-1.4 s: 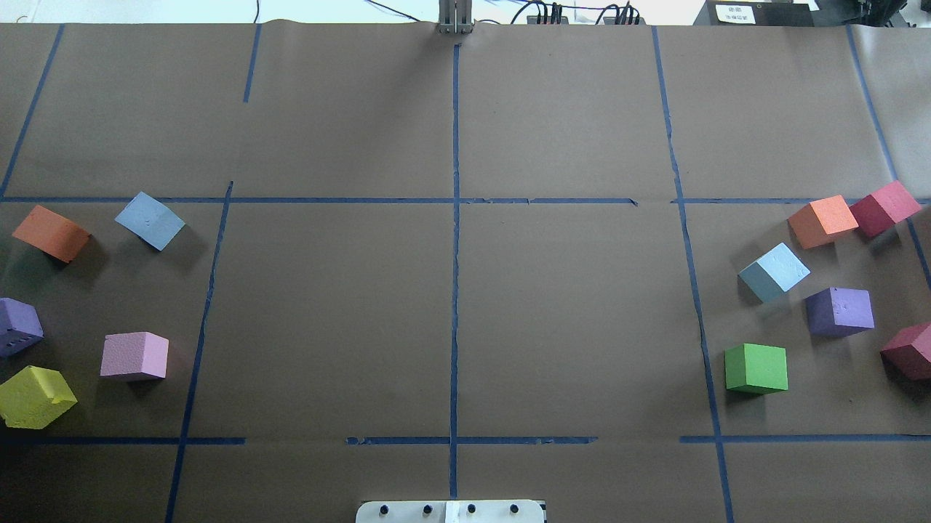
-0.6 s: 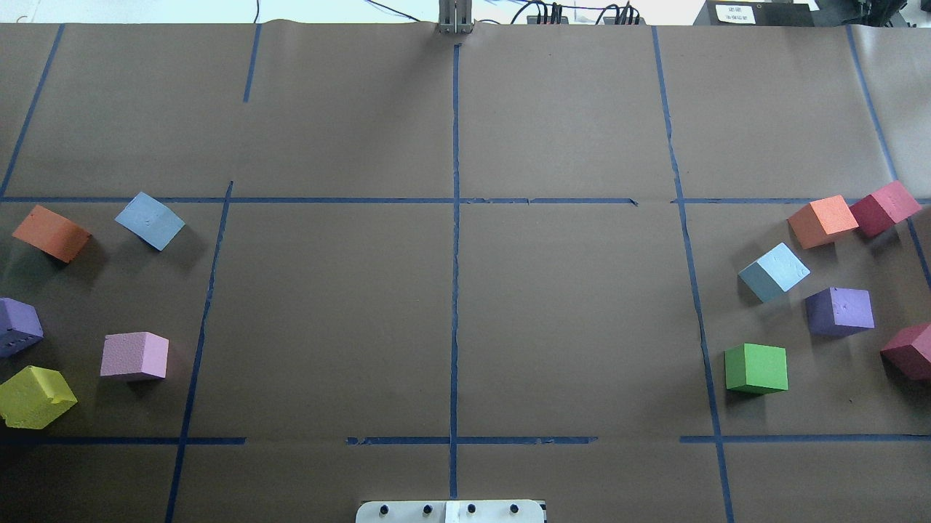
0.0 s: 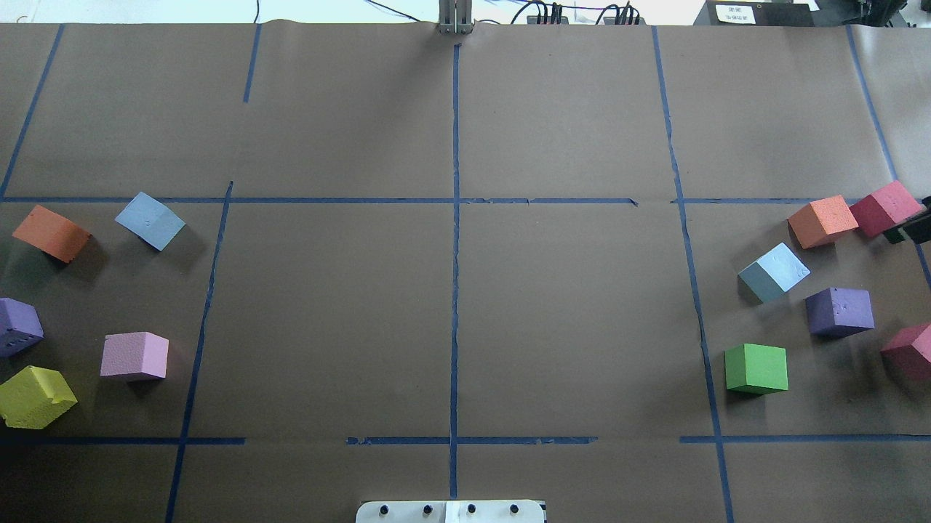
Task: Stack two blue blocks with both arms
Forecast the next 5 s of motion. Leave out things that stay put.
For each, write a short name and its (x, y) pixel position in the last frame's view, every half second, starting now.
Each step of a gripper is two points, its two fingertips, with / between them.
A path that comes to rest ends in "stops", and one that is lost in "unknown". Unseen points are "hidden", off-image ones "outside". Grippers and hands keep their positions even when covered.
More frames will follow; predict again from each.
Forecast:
light blue block: (774, 273) (774, 273) (774, 273) (774, 273) (774, 273) (756, 264) (645, 237) (539, 231) (448, 231) stops
robot's right gripper: (885, 240)/(920, 211) (776, 246)/(819, 223) (751, 266)/(795, 245) (754, 277)/(796, 254) (749, 291)/(788, 269) (737, 282)/(761, 268) (628, 240)/(658, 236) (481, 221)/(513, 225) (432, 235)/(464, 238) (421, 235)/(470, 238) (440, 177)/(496, 184)

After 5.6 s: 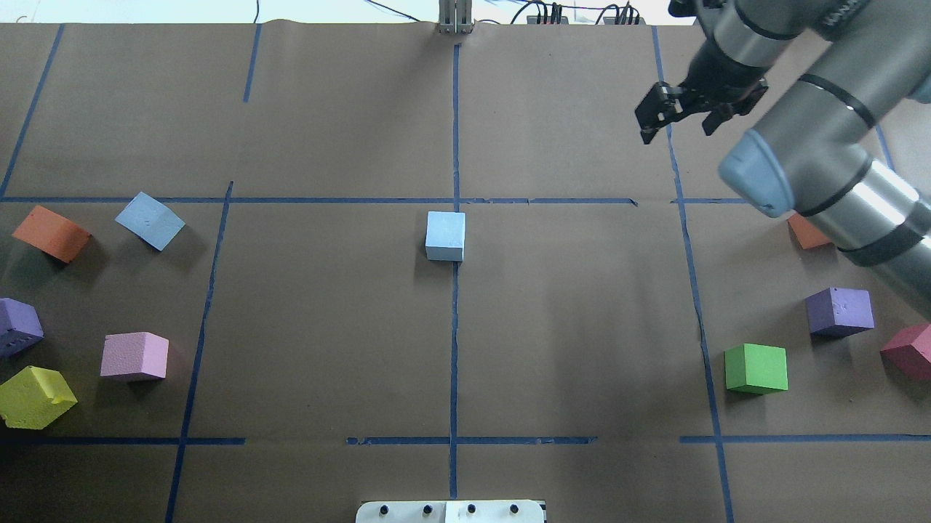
light blue block: (150, 221) (150, 221) (150, 221) (150, 221) (150, 221) (150, 221) (151, 220) (182, 207) (256, 184) (357, 213) (442, 237)
robot's left gripper: outside outside outside (69, 191)/(106, 216) (100, 208)/(135, 234) (119, 207)/(157, 228) (133, 216)/(170, 236) (168, 202)/(192, 214) (248, 179)/(276, 185) (368, 209)/(400, 211) (432, 239)/(462, 242)
robot's right gripper: (643, 141)/(699, 133) (842, 167)/(889, 146) outside outside stops

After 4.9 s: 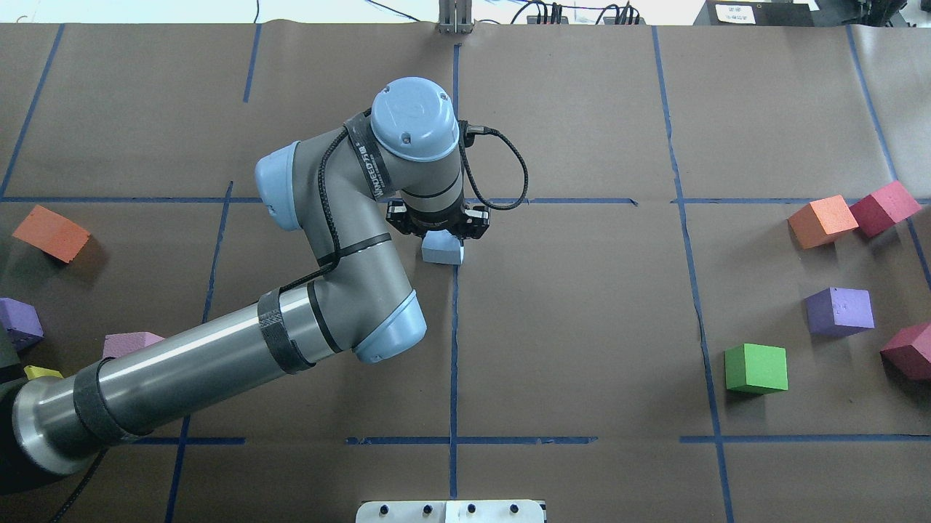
light blue block: (442, 238) (438, 227) (442, 222) stops
robot's left gripper: (429, 238)/(459, 240) (429, 229)/(460, 233) (431, 221)/(462, 225) (434, 219)/(466, 223) (430, 219)/(464, 222) (421, 215)/(472, 220) (393, 191)/(451, 196) (219, 170)/(273, 188) outside/(14, 182) outside outside

